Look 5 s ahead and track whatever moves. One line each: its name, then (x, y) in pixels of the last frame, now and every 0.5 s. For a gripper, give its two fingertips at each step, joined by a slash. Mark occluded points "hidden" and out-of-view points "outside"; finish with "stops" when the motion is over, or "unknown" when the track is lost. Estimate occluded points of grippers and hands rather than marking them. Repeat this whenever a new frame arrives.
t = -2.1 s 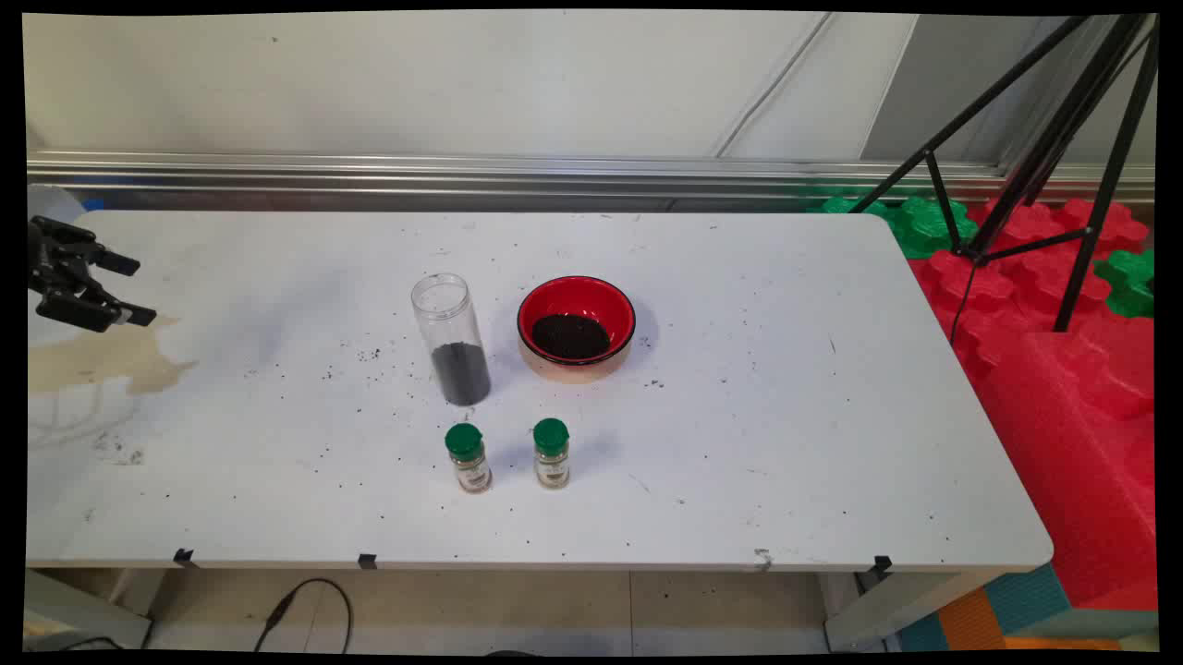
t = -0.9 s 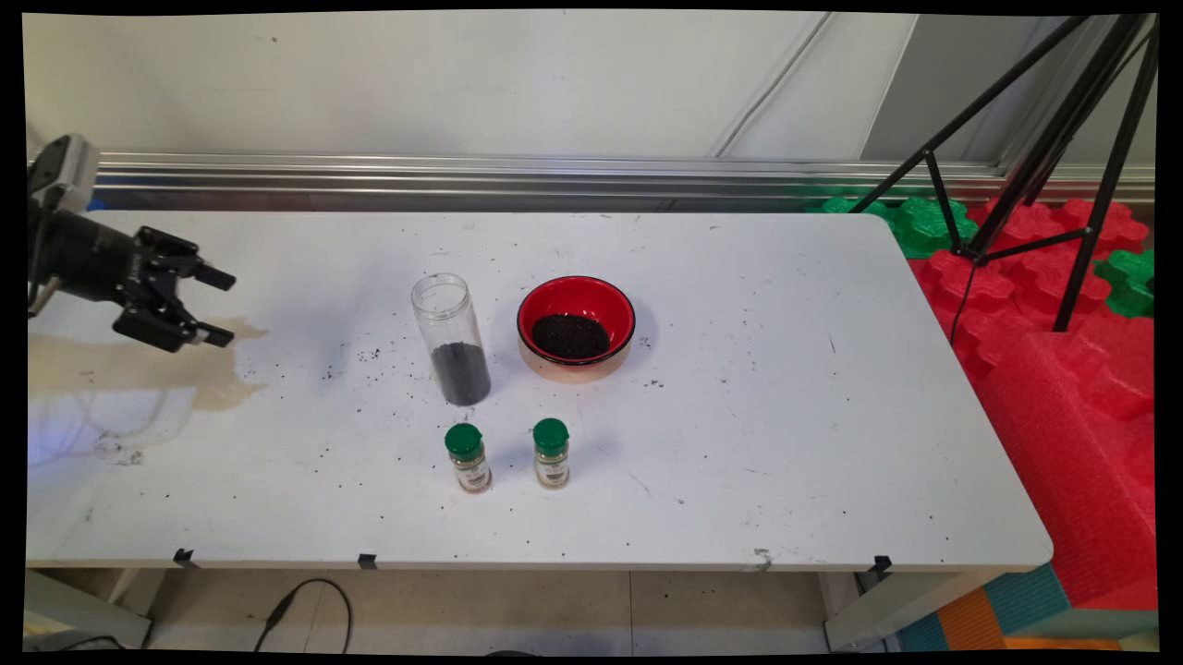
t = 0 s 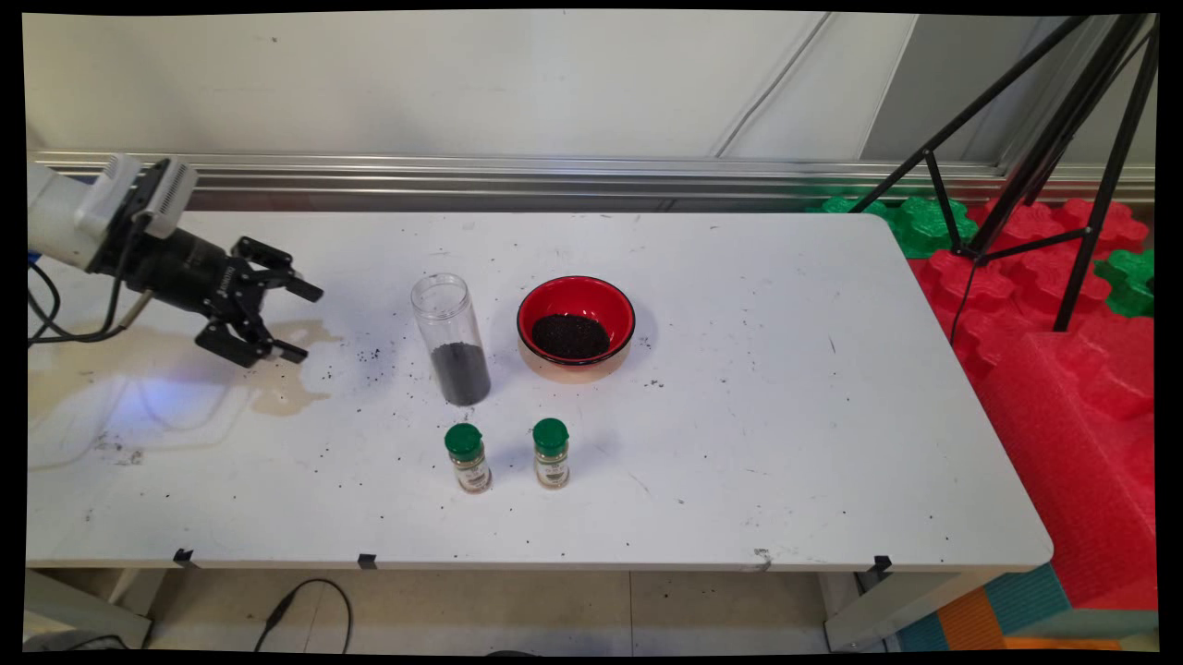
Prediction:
clear jar of dark seeds: (451, 340) (451, 340) (451, 340) (451, 340) (451, 340) (452, 339) (454, 337) (457, 333) (461, 311) (468, 273) (475, 234)
black two-finger gripper: (322, 296)/(305, 357) (358, 308)/(338, 369) (397, 316)/(377, 377) (431, 318)/(412, 381) (460, 320)/(446, 382) (471, 320)/(459, 376) (475, 321)/(466, 367) (479, 320)/(473, 357) (483, 298)/(478, 333) (488, 262)/(484, 296) (493, 223)/(489, 258)

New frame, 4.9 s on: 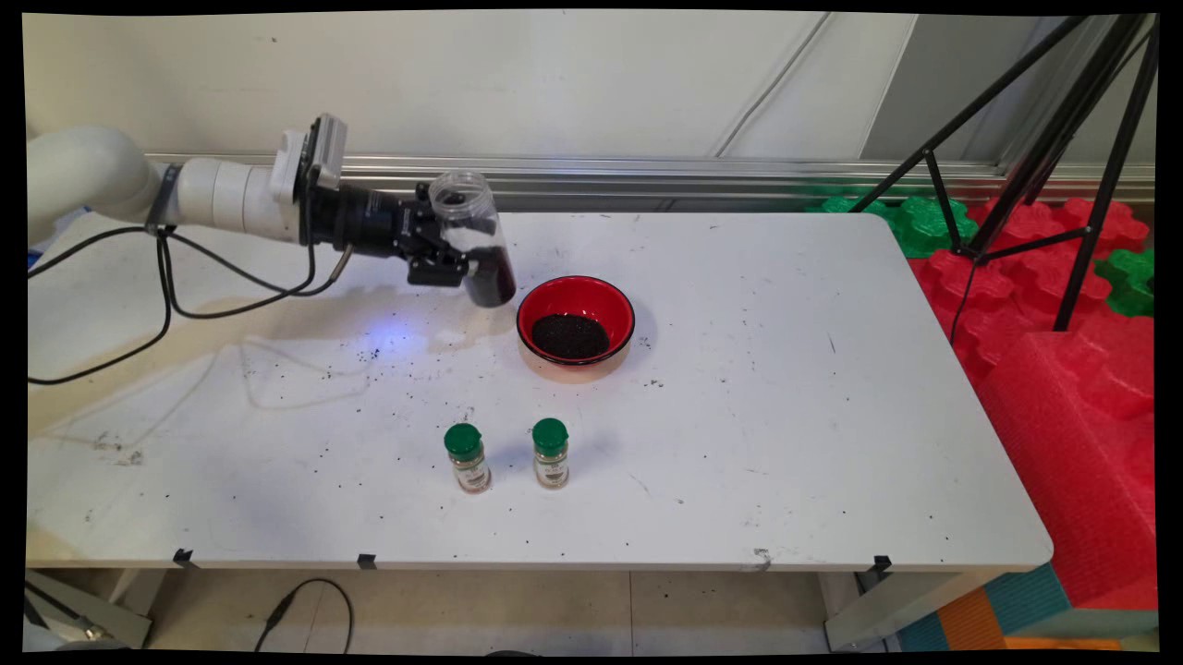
clear jar of dark seeds: (473, 238) (484, 209) (501, 192) (518, 180) (531, 176) (539, 180) (543, 187) (546, 191) (550, 192) (555, 191) (561, 190)
black two-finger gripper: (492, 227)/(488, 262) (503, 198)/(499, 233) (517, 180)/(515, 217) (532, 167)/(531, 207) (547, 161)/(545, 205) (557, 160)/(553, 205) (562, 162)/(556, 207) (569, 165)/(559, 206) (576, 171)/(562, 204) (583, 173)/(566, 202) (589, 176)/(572, 201)

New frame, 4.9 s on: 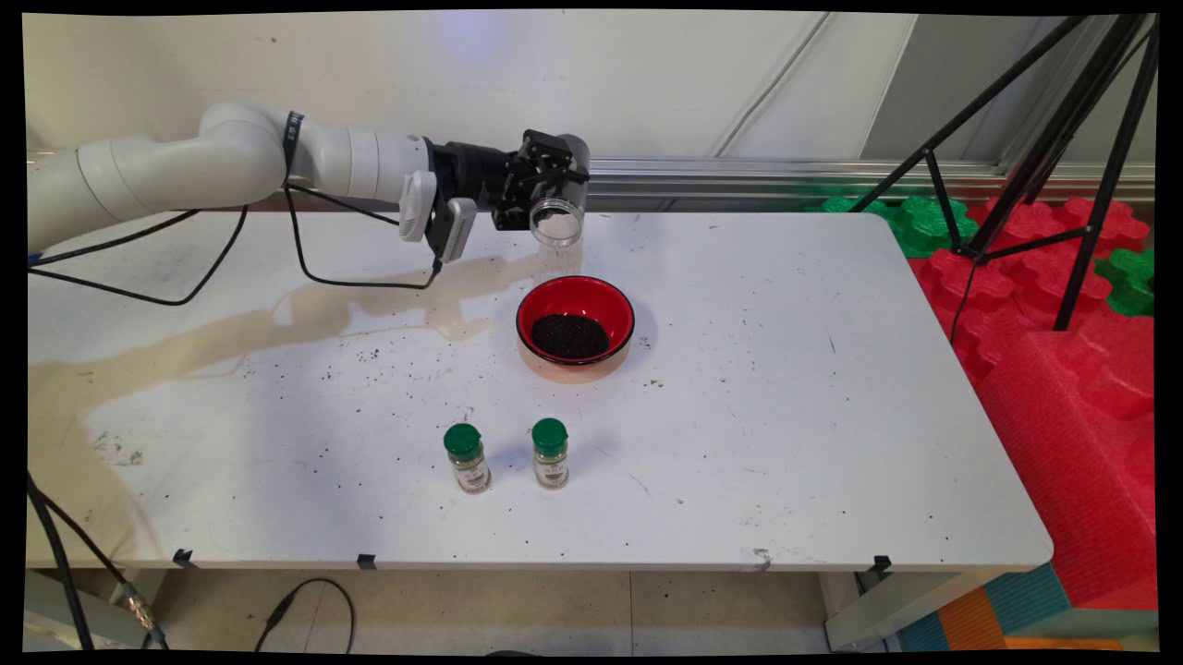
clear jar of dark seeds: (560, 190) (564, 190) (569, 190) (574, 190) (578, 189) (582, 188) (586, 188) (588, 190) stops
black two-finger gripper: (588, 175)/(571, 201) (594, 177)/(575, 199) (599, 179)/(580, 199) (604, 180)/(586, 198) (608, 180)/(591, 196) (612, 181)/(595, 194) (616, 183)/(599, 194) (618, 187)/(601, 196) stops

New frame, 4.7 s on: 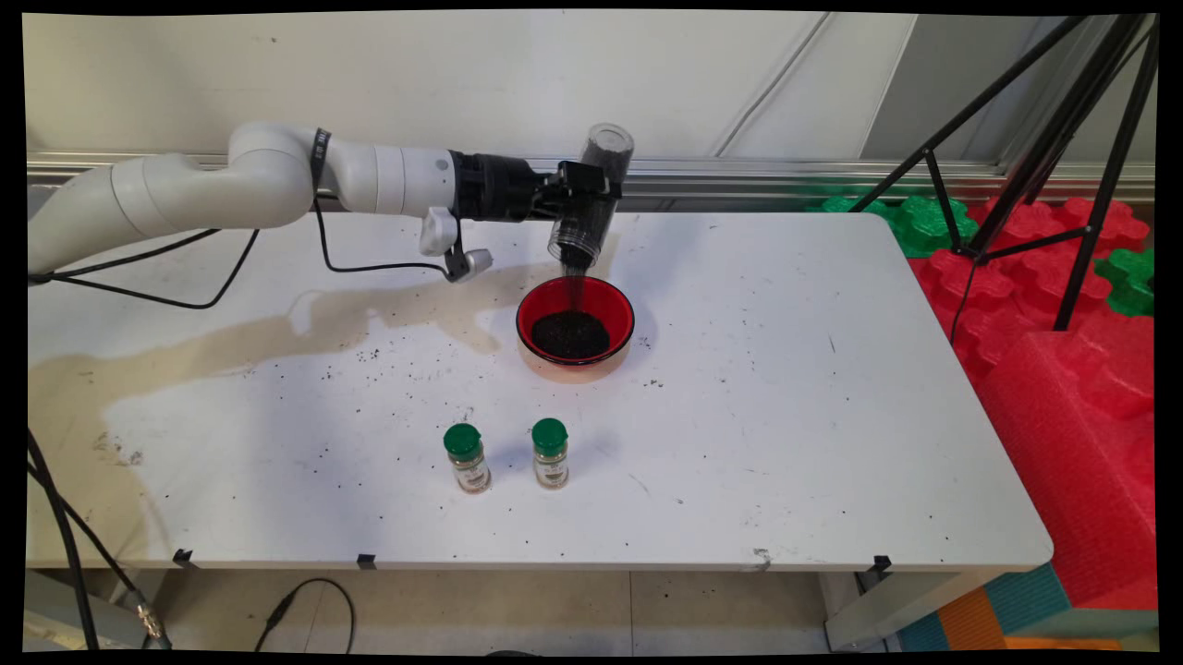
black two-finger gripper: (621, 194)/(604, 199) (621, 196)/(604, 201) (622, 197)/(605, 202) (623, 198)/(606, 203) (623, 199)/(606, 203) (623, 199)/(606, 203) (621, 199)/(604, 205) (617, 198)/(600, 209) (611, 195)/(594, 217) (604, 190)/(588, 223) (595, 182)/(586, 222)

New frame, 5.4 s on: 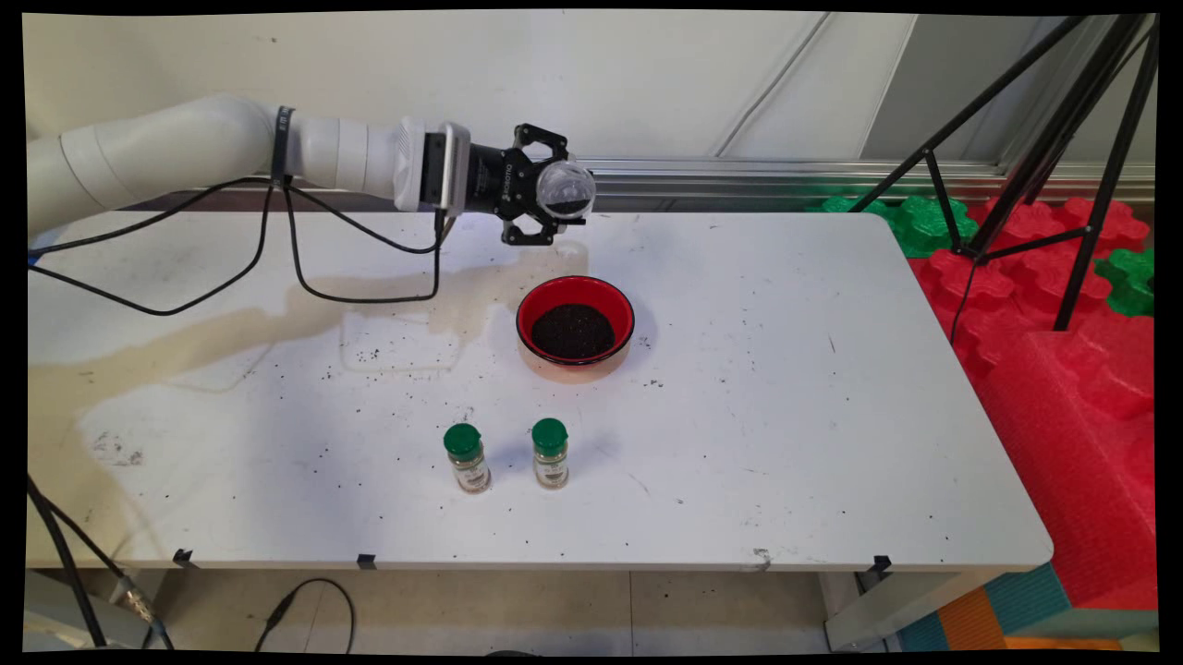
clear jar of dark seeds: (564, 192) (554, 188) (544, 183) (533, 179) (512, 182) (492, 185) (466, 202) (433, 244) (419, 279) (425, 307) (437, 324)
black two-finger gripper: (588, 175)/(584, 222) (576, 174)/(575, 217) (564, 172)/(567, 212) (551, 170)/(557, 207) (533, 175)/(537, 208) (515, 179)/(518, 210) (488, 196)/(490, 228) (458, 237)/(457, 271) (444, 271)/(442, 307) (450, 297)/(446, 334) (460, 312)/(457, 349)

